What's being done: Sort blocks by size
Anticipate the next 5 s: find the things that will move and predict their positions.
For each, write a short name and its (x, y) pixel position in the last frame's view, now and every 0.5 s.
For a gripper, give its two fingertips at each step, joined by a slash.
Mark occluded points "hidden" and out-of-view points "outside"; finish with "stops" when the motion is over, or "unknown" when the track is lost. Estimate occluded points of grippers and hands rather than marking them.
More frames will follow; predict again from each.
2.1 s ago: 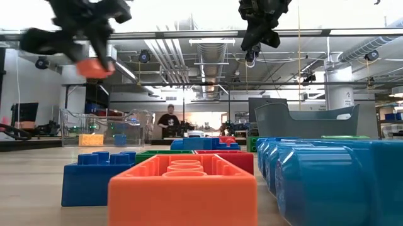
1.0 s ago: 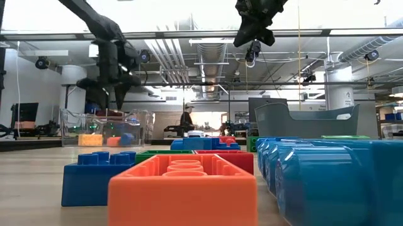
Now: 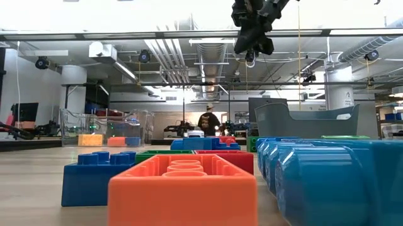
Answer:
right gripper: (235, 51)/(238, 53) (229, 48)/(232, 50) (229, 48)/(232, 50) (229, 48)/(232, 50) (229, 48)/(232, 50) (229, 48)/(232, 50) (229, 48)/(232, 50) (226, 46)/(229, 48) outside outside outside

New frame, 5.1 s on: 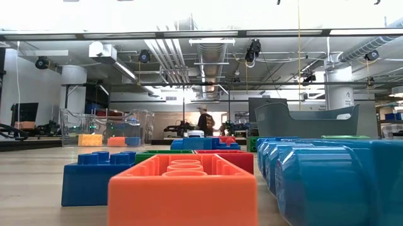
large blue block: (278, 145) (278, 145) (278, 145) (278, 145) (278, 145) (278, 145) (278, 145) (278, 145) (278, 145) (273, 145) (266, 146)
right gripper: outside outside outside (270, 76)/(281, 70) (276, 102)/(296, 96) (276, 90)/(296, 92) (275, 78)/(296, 88) (273, 76)/(295, 90) (264, 116)/(288, 120) (253, 136)/(279, 134) (246, 131)/(274, 131)

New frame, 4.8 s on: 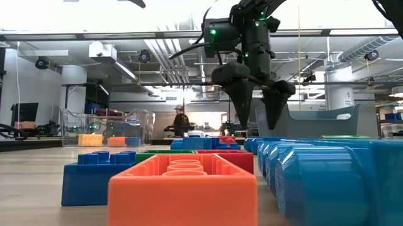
large blue block: (266, 146) (266, 146) (265, 146) (262, 139) (266, 116) (275, 95) hidden hidden hidden hidden hidden
left gripper: (145, 8)/(151, 0) (145, 8)/(151, 0) (145, 10)/(152, 0) (145, 12)/(154, 2) (146, 14)/(155, 4) (145, 16)/(155, 4) (143, 17)/(155, 4) outside outside outside outside
right gripper: (244, 129)/(271, 129) (249, 134)/(278, 134) (249, 145)/(277, 144) (248, 144)/(275, 142) (254, 117)/(277, 116) (275, 101)/(291, 100) (294, 112)/(304, 111) (284, 92)/(289, 92) (264, 74)/(266, 75) (252, 75)/(255, 76) (248, 78)/(251, 80)

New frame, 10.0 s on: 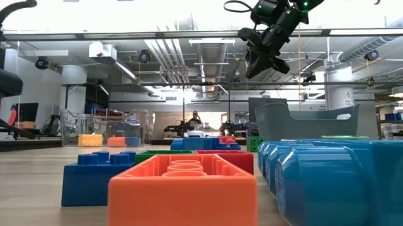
large blue block: hidden hidden hidden hidden hidden (74, 25) (132, 1) (159, 0) hidden hidden hidden
left gripper: outside outside outside outside outside (67, 32)/(83, 22) (133, 9)/(140, 1) (162, 6)/(166, 0) outside outside outside
right gripper: (245, 77)/(248, 78) (245, 77)/(248, 79) (246, 77)/(249, 79) (246, 77)/(249, 79) (246, 77)/(249, 79) (245, 76)/(248, 78) (235, 63)/(237, 65) (215, 22)/(216, 25) outside outside outside

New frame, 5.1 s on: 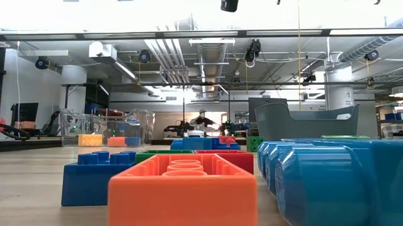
large blue block: hidden hidden hidden hidden hidden hidden hidden hidden hidden (203, 1) (280, 82)
right gripper: outside outside outside outside outside outside outside outside (195, 0)/(196, 0) (196, 6)/(198, 0) (271, 83)/(290, 81)

